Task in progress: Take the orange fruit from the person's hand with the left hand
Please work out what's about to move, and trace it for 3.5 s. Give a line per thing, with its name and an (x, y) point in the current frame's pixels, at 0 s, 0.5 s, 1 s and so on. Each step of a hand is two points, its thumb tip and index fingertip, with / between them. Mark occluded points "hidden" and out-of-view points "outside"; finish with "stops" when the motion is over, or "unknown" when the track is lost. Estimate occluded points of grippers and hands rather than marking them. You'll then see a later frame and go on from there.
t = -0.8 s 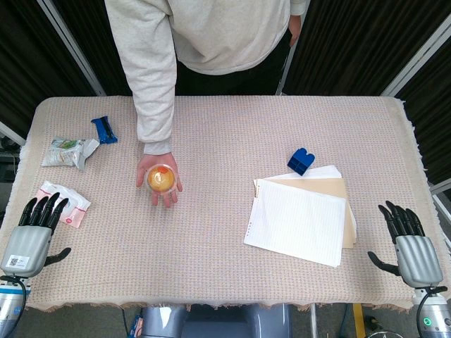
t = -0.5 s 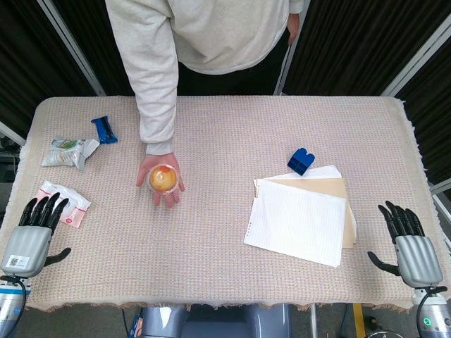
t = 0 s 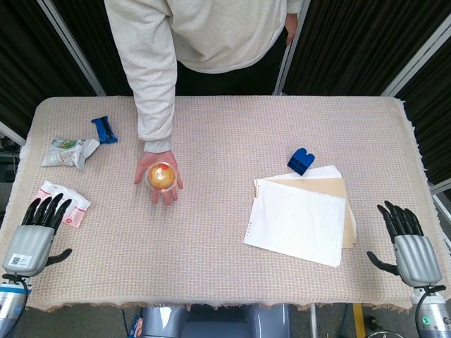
orange fruit in clear cup: (161, 176) (162, 176) (163, 176) hidden hidden (160, 181) (141, 202) (121, 224)
left robot hand: (71, 250)/(70, 200) (97, 223)/(106, 172) (129, 203)/(146, 155) (160, 197)/(179, 160) (168, 192)/(180, 165) (169, 191)/(176, 170) (149, 212)/(154, 194) (129, 232)/(132, 218)

